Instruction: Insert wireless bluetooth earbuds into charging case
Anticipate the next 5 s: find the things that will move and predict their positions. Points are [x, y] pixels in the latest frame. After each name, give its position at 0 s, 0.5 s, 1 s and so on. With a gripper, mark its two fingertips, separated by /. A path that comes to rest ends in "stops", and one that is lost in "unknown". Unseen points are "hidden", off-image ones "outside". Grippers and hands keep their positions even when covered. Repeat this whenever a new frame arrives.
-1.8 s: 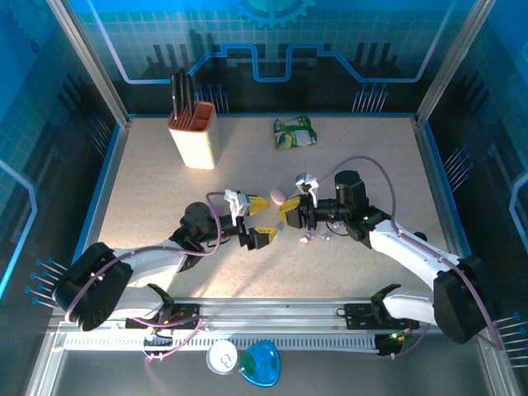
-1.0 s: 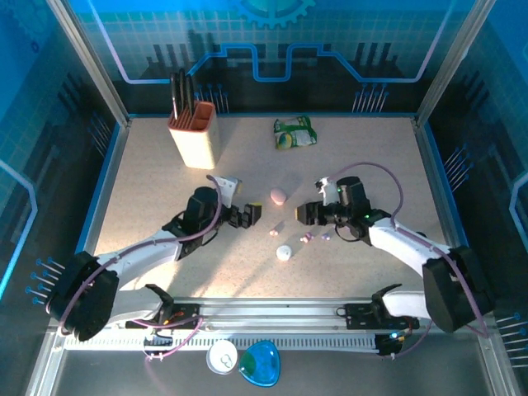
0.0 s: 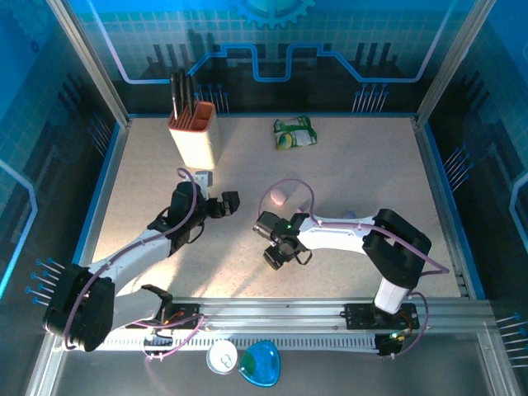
purple earbud charging case: hidden hidden hidden [214, 211] [215, 211] [224, 211] [224, 211] [223, 211] [223, 212] [225, 212] [237, 205]
robot's left gripper: [209, 193]/[235, 193] [207, 195]/[232, 194] [201, 200]/[227, 196] [187, 207]/[211, 196] [199, 209]/[214, 200] [214, 205]/[227, 196] [188, 199]/[201, 186] [176, 212]/[188, 197] [177, 211]/[188, 195] [177, 210]/[189, 195] [190, 201]/[205, 190]
robot's right gripper: [275, 258]/[289, 248] [285, 230]/[296, 224] [309, 190]/[321, 190] [299, 183]/[319, 181] [277, 184]/[296, 176] [256, 199]/[270, 185] [234, 218]/[241, 195] [227, 219]/[229, 199] [228, 222]/[229, 207] [228, 219]/[228, 209] [239, 216]/[241, 205]

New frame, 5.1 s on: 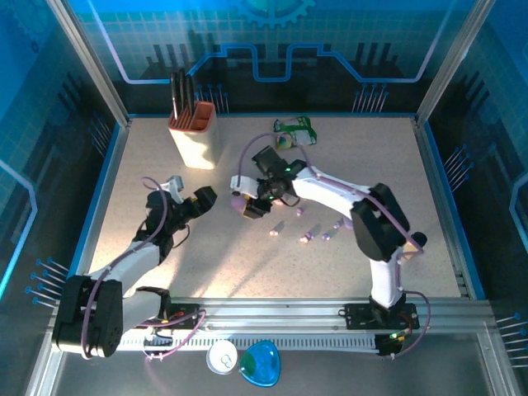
purple earbud charging case: [239, 204] [266, 204] [277, 211] [276, 222] [274, 222] [274, 223] [275, 222] [275, 221] [275, 217] [274, 210] [272, 202]
robot's left gripper: [197, 197]/[213, 188] [237, 187]/[250, 203] [268, 205]/[270, 230] [275, 213]/[275, 236] [277, 219]/[276, 232] [277, 219]/[276, 232] [277, 221]/[276, 231] [277, 220]/[276, 230] [277, 219]/[276, 229] [275, 212]/[276, 222] [272, 204]/[274, 213]
robot's right gripper: [244, 212]/[246, 201] [277, 208]/[281, 197] [282, 229]/[284, 218] [280, 231]/[281, 220] [279, 231]/[280, 221] [279, 232]/[280, 221] [278, 237]/[280, 219] [278, 228]/[285, 209] [284, 206]/[296, 190] [299, 186]/[312, 174] [311, 190]/[322, 195]

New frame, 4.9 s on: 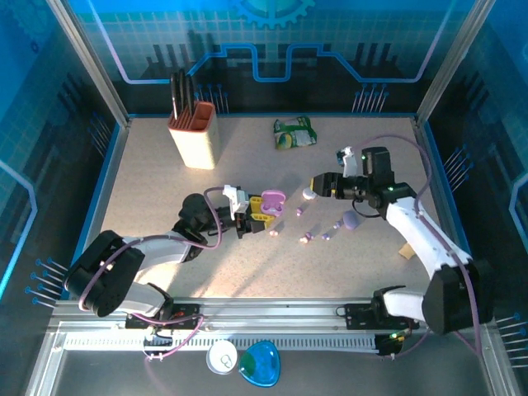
purple earbud charging case: [272, 202] [272, 202] [271, 202] [271, 202] [271, 203] [271, 204] [271, 204] [268, 202] [240, 184] [228, 176] [224, 174]
purple earbud: [299, 211] [299, 211] [299, 211] [299, 213] [297, 217] [295, 217] [291, 218] [288, 218] [288, 218] hidden hidden
robot's left gripper: [273, 204]/[275, 214] [272, 203]/[274, 213] [272, 203]/[274, 213] [272, 204]/[274, 213] [271, 205]/[273, 215] [271, 206]/[273, 215] [271, 206]/[273, 215] [270, 205]/[272, 215] [239, 185]/[244, 192] [222, 175]/[228, 180] [224, 177]/[230, 182]
robot's right gripper: [313, 182]/[325, 184] [300, 204]/[311, 209] [293, 200]/[304, 204] [292, 204]/[301, 207] [292, 209]/[299, 212] [293, 213]/[299, 215] [291, 214]/[296, 215] [288, 214]/[295, 217] [284, 210]/[294, 209] [281, 213]/[292, 209] [283, 214]/[293, 210]

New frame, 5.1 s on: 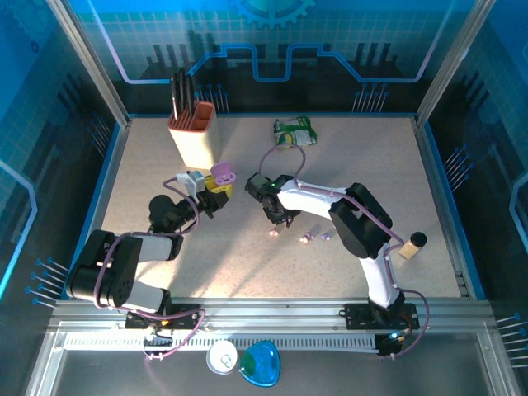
purple earbud charging case: [223, 173] [223, 173] [223, 173] [229, 177] [243, 186] [257, 196] [265, 205] [265, 205] [265, 202] [264, 199] [261, 196]
robot's left gripper: [224, 177]/[230, 183] [224, 177]/[230, 183] [224, 177]/[230, 183] [229, 180]/[234, 186] [246, 192]/[249, 200] [258, 198]/[261, 206] [266, 207]/[267, 216] [266, 207]/[267, 216] [266, 205]/[267, 213] [265, 202]/[267, 211] [261, 198]/[263, 207]
robot's right gripper: [283, 214]/[293, 210] [285, 216]/[293, 212] [288, 215]/[292, 213] [290, 212]/[294, 211] [293, 203]/[297, 203] [287, 198]/[291, 196] [273, 201]/[275, 199] [270, 203]/[273, 201] [269, 205]/[272, 202] [267, 206]/[277, 199] [295, 207]/[308, 203]

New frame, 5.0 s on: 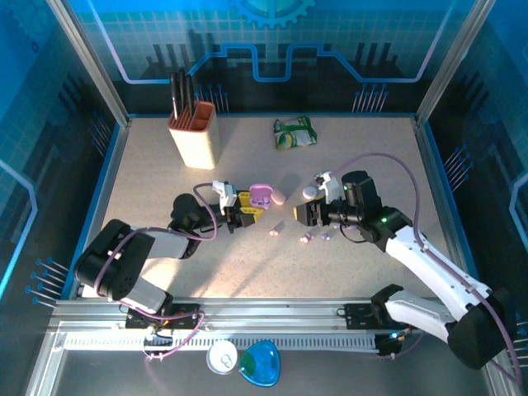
purple earbud: [309, 236] [309, 236] hidden hidden hidden hidden hidden hidden [276, 196] hidden hidden
robot's right gripper: [296, 207]/[309, 204] [307, 229]/[321, 228] [307, 231]/[318, 229] [307, 232]/[318, 229] [310, 237]/[320, 233] [311, 232]/[320, 229] [313, 233]/[319, 231] [302, 213]/[307, 212] [280, 196]/[285, 194] [257, 189]/[261, 187] [255, 191]/[260, 189]

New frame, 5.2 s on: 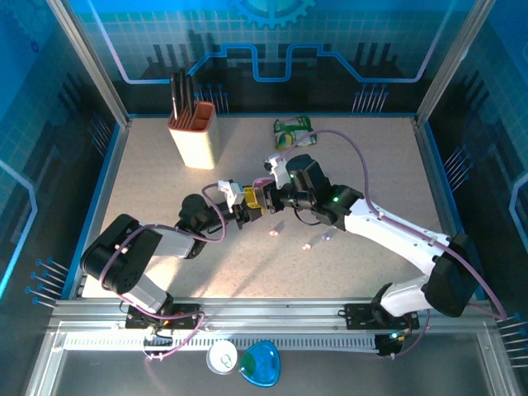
purple earbud charging case: [263, 190] [263, 189] [263, 190] [263, 191] [263, 191] [263, 191] [262, 191] [280, 193] [300, 206] [312, 214] [312, 214]
robot's left gripper: [264, 191]/[268, 199] [264, 190]/[268, 198] [263, 190]/[268, 198] [261, 191]/[265, 200] [259, 189]/[264, 198] [263, 188]/[268, 197] [264, 188]/[268, 197] [260, 184]/[274, 211] [258, 194]/[271, 221] [244, 185]/[264, 206] [234, 187]/[256, 207]
robot's right gripper: [256, 191]/[260, 189] [255, 192]/[263, 189] [260, 184]/[269, 180] [261, 173]/[269, 171] [274, 181]/[287, 180] [268, 188]/[276, 192] [270, 188]/[272, 191] [287, 190]/[289, 193] [310, 209]/[316, 213] [303, 192]/[321, 194] [274, 195]/[292, 188]

